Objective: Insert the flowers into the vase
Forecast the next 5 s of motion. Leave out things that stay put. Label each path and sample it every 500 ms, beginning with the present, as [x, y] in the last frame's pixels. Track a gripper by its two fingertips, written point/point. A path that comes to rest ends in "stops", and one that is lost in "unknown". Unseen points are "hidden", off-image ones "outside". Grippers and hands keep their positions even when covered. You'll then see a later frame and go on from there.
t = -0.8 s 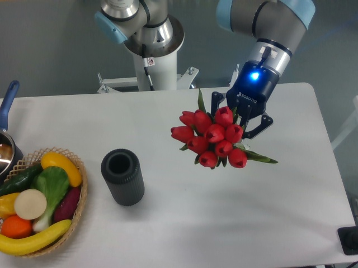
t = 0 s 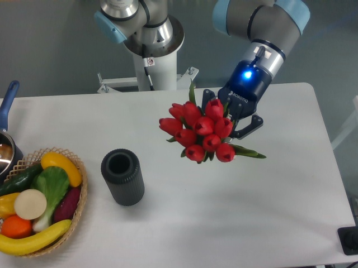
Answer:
bouquet of red tulips: [202, 132] [164, 122] [99, 104] [89, 99] [82, 96] [86, 103] [93, 117] [105, 131] [113, 143] [115, 149] [116, 153]
gripper: [218, 151]/[203, 142] [174, 148]/[161, 137] [102, 134]/[93, 120] [85, 123]/[77, 109] [88, 124]/[80, 110] [92, 129]/[84, 115] [98, 141]/[90, 127] [109, 150]/[101, 136] [116, 161]/[108, 147] [119, 166]/[110, 153] [120, 168]/[110, 153]

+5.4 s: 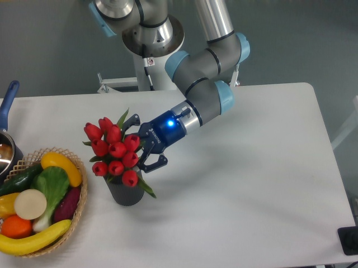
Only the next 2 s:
gripper: [125, 173]/[109, 149] [129, 174]/[110, 144] [148, 170]/[126, 143] [203, 149]/[177, 131] [264, 116]/[236, 104]

